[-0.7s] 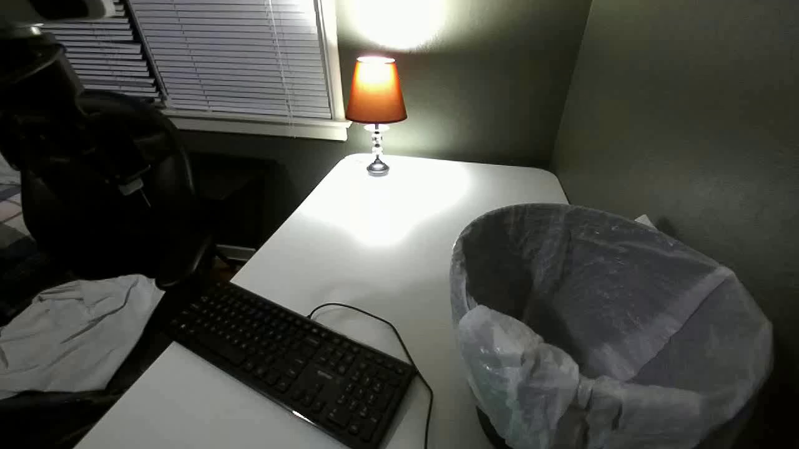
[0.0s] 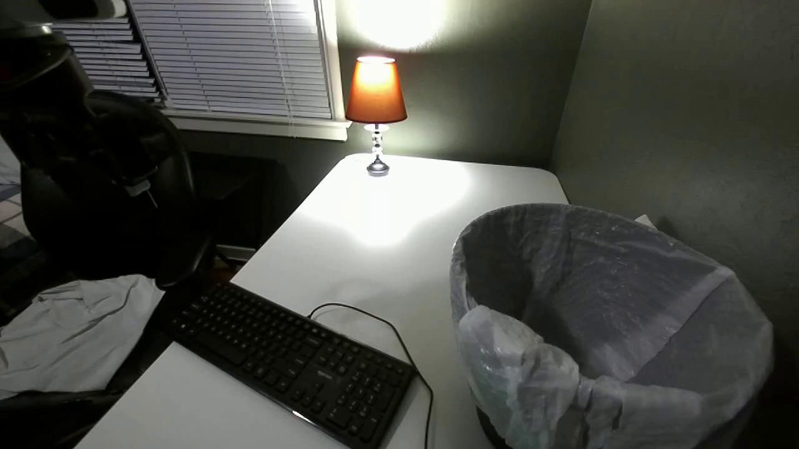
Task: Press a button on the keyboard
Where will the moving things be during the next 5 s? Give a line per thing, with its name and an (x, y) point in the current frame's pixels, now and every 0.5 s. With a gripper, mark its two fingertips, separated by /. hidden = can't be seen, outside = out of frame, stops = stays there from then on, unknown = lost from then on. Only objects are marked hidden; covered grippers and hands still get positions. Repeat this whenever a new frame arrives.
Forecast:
gripper: (148, 213)/(89, 204) (223, 241)/(181, 208) (277, 283)/(255, 230) (304, 307)/(296, 250) (322, 321)/(322, 291) (339, 337)/(339, 337) (354, 357)/(354, 357) (364, 361)/(364, 360) (367, 360)/(367, 359) (368, 366)/(368, 366) (369, 366)/(369, 365)

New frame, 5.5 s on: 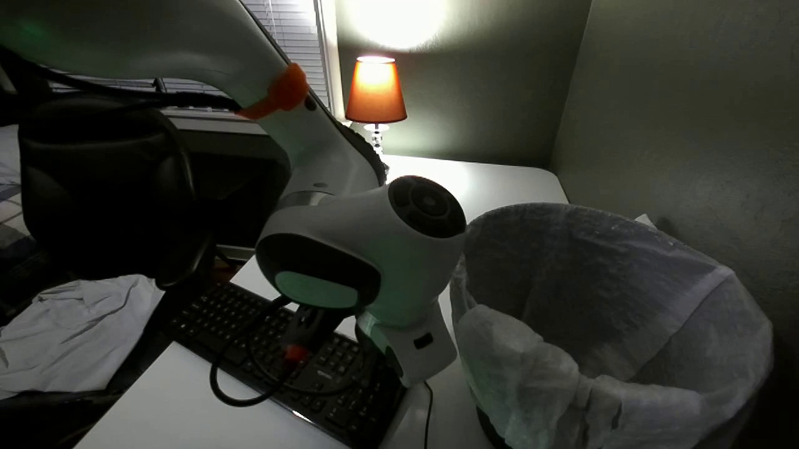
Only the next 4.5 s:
gripper: (370, 368)/(370, 367) (370, 369)/(371, 369) (371, 369)/(371, 368) (371, 367)/(371, 367) (372, 359)/(372, 359) (375, 352)/(378, 339) (364, 362)/(371, 319) (353, 365)/(359, 314) (354, 351)/(359, 301) (335, 328)/(339, 282)

